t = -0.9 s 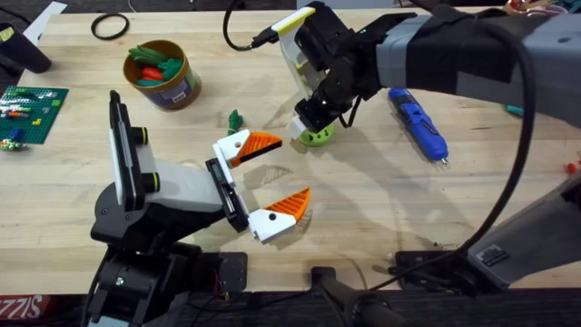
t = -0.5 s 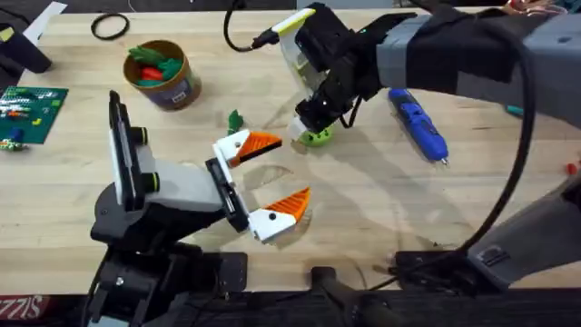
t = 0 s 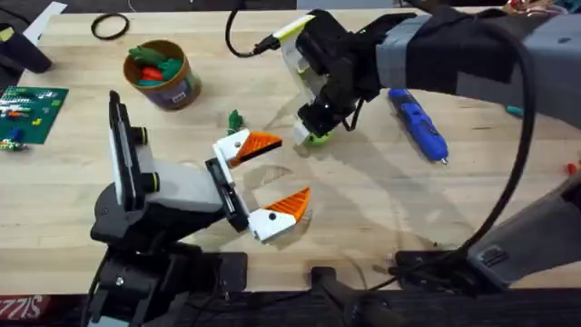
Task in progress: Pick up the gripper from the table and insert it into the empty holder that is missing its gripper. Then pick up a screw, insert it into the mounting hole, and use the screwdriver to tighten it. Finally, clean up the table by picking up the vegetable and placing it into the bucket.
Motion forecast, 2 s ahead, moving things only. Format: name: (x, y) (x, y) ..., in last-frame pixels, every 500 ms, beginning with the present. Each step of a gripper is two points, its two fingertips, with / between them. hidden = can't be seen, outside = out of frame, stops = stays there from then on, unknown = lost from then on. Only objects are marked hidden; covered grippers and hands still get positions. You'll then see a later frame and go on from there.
right gripper: (310, 137)/(329, 114) (309, 140)/(328, 117) (309, 142)/(328, 119) (307, 143)/(326, 120) (313, 137)/(321, 127)

